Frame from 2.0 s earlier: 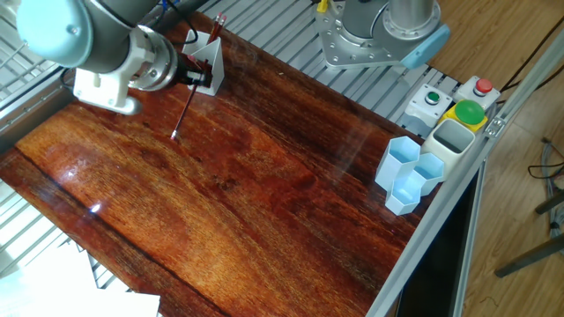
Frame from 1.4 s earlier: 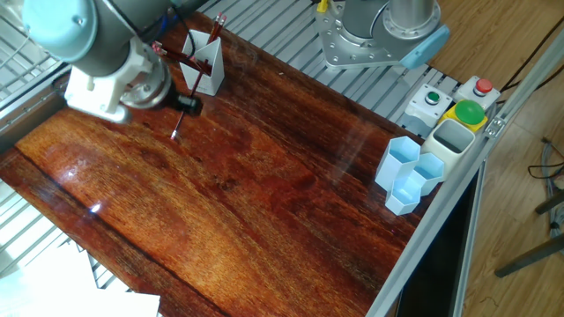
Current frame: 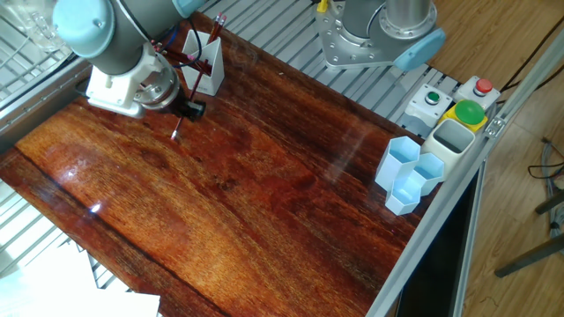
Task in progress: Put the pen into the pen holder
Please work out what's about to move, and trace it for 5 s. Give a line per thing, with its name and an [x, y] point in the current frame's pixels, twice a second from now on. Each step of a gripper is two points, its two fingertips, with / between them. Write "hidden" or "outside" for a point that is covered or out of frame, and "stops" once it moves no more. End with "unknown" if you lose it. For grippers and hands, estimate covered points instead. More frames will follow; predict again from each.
red pencil with pink eraser: [190, 100] [187, 100] [178, 94] [156, 91] [136, 99] [123, 124] [127, 148] [136, 168] [148, 176] [158, 175] [169, 175]
gripper: [194, 118]/[182, 115] [184, 118]/[184, 118] [179, 113]/[178, 113] [158, 109]/[157, 108] [136, 111]/[135, 111] [123, 130]/[123, 130] [116, 157]/[116, 157] [130, 181]/[129, 181] [145, 191]/[144, 191] [154, 190]/[153, 190] [174, 191]/[153, 187]

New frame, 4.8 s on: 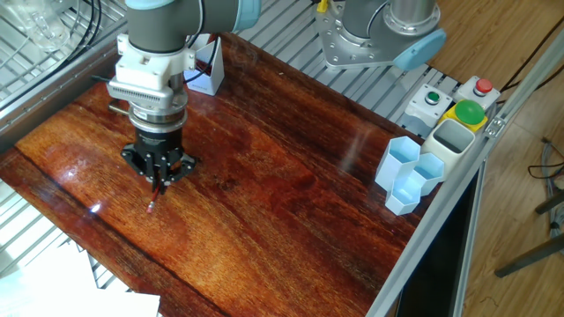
red pencil with pink eraser: [163, 175] [179, 174] [185, 179] stops
gripper: [170, 191]/[153, 188] [187, 189]/[154, 184] [194, 184]/[161, 180] [197, 169]/[165, 163] [206, 175]/[175, 168] [206, 163]/[179, 155] [209, 144]/[180, 138] [209, 148]/[179, 142] [211, 144]/[181, 140] [206, 158]/[176, 154] [203, 177]/[175, 173]

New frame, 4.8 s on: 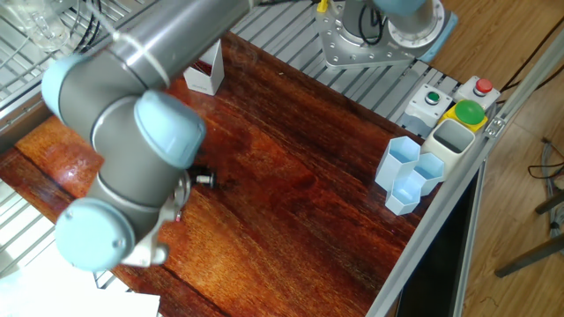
red pencil with pink eraser: [186, 180] [186, 180] [186, 180] [186, 180] [186, 180] [187, 180] [187, 180] [185, 178] [174, 168] [181, 126] [191, 102]
gripper: [204, 167]/[175, 163] [202, 180]/[175, 176] [199, 182]/[173, 179] [198, 184]/[173, 180] [199, 185]/[175, 182] [199, 188]/[177, 184] [190, 188]/[177, 186] [180, 189]/[175, 188] [173, 177]/[172, 177] [179, 141]/[179, 141] [187, 103]/[187, 103]

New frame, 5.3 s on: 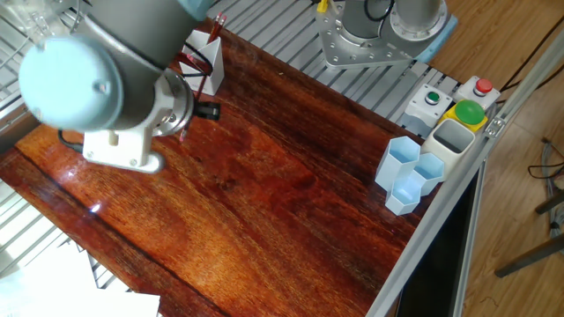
red pencil with pink eraser: [196, 100] [189, 76] [175, 48] [169, 40] [173, 38] [179, 44] [181, 50] [178, 52] [176, 54] [177, 55] [182, 53]
gripper: [192, 106]/[192, 106] [186, 114]/[185, 114] [181, 62]/[180, 61] [161, 54]/[161, 54] [164, 45]/[163, 45] [171, 46]/[171, 46] [177, 49]/[177, 49] [174, 54]/[173, 54] [174, 54]/[173, 54] [171, 53]/[170, 53] [182, 47]/[181, 47]

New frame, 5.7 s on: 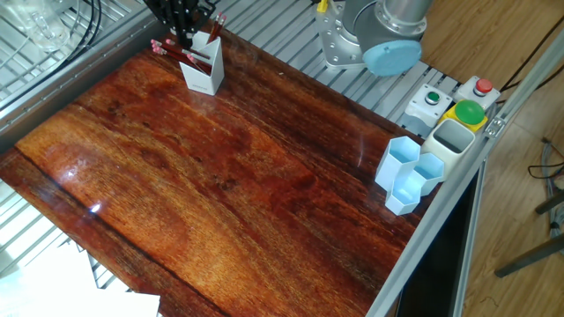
red pencil with pink eraser: [189, 50] [189, 50] [190, 55] [191, 61] [191, 61] [191, 61] [190, 61] stops
gripper: [187, 48]/[187, 48] [188, 54]/[187, 54] [189, 57]/[189, 57] [191, 58]/[190, 58] [208, 56]/[189, 52] [211, 45]/[194, 42] [220, 21]/[208, 18] [240, 27]/[239, 27] [253, 43]/[253, 43] [237, 62]/[234, 61] [233, 65]/[233, 65]

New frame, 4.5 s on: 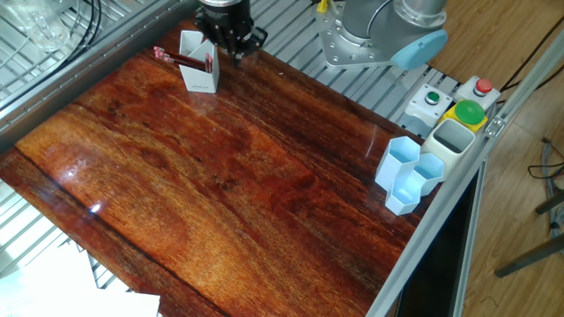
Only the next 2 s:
gripper: [237, 62]/[234, 61] [233, 65]/[233, 65] [246, 65]/[245, 65] [219, 92]/[219, 92] [201, 115]/[201, 114]

